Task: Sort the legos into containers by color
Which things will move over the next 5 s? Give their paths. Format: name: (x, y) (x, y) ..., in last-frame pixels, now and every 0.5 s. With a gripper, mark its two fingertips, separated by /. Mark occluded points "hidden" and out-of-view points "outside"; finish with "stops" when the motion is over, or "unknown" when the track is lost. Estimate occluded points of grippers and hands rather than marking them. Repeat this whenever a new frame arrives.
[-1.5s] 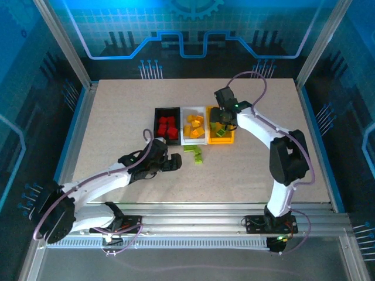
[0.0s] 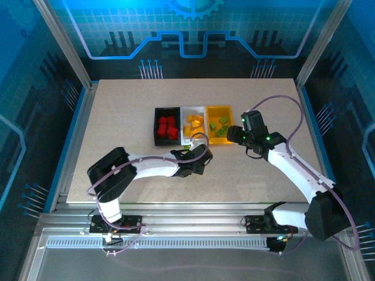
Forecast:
small green lego brick: hidden (197, 151) (197, 151) (197, 151) hidden hidden hidden (224, 129) stops
robot's left gripper: (193, 162)/(199, 163) (211, 125)/(217, 125) (220, 120)/(230, 121) (203, 121)/(223, 122) (158, 147)/(178, 145) (148, 161)/(168, 157) (148, 163)/(168, 160) (148, 163)/(168, 159) (148, 161)/(167, 157) stops
robot's right gripper: (231, 133)/(244, 136) (236, 141)/(248, 144) (236, 142)/(248, 145) (216, 149)/(230, 150) (191, 155)/(205, 152) (193, 153)/(201, 151) (207, 136)/(213, 136) (213, 118)/(227, 119) (190, 143)/(210, 138) (185, 158)/(204, 153) (181, 152)/(200, 149)

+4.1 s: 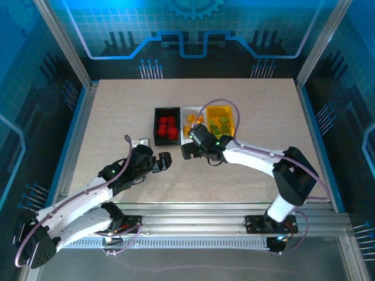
robot's left gripper: (148, 160)/(167, 156) (146, 159)/(166, 156) (146, 159)/(165, 156) (145, 160)/(165, 156) (145, 160)/(164, 156) (144, 161)/(164, 157) (144, 160)/(163, 156) (143, 158)/(163, 153) (135, 141)/(157, 137) (113, 126)/(134, 122) (116, 134)/(136, 132)
robot's right gripper: (187, 150)/(207, 145) (184, 157)/(203, 153) (182, 151)/(199, 149) (183, 150)/(195, 149) (194, 157)/(205, 156) (208, 161)/(220, 159) (218, 125)/(231, 126) (211, 110)/(230, 113) (218, 109)/(239, 114) (225, 121)/(246, 125) (238, 122)/(258, 128)

